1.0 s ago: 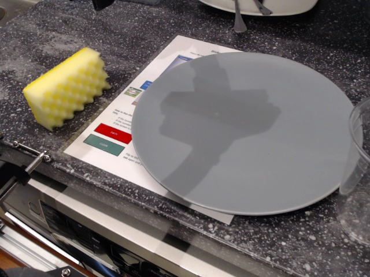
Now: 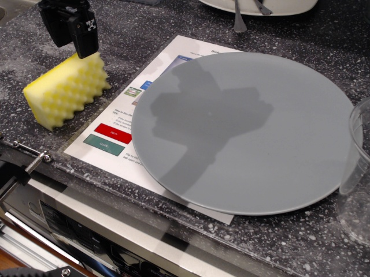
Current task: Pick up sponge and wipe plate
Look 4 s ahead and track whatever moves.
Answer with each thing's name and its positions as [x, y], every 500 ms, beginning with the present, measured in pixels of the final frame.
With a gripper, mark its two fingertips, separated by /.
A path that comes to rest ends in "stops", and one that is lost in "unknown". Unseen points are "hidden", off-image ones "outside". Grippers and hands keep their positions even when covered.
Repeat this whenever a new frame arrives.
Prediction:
yellow sponge: [66, 88] [65, 87] [64, 86] [95, 81] [126, 76] [185, 101] [202, 109] [224, 128] [246, 149]
black robot gripper: [61, 46]/[85, 57] [62, 57]/[82, 68] [62, 62]/[77, 70] [93, 55]/[108, 63] [125, 49]/[138, 55] [184, 76]/[197, 80] [202, 84]/[216, 89] [222, 100]/[236, 105] [245, 120]/[260, 125]

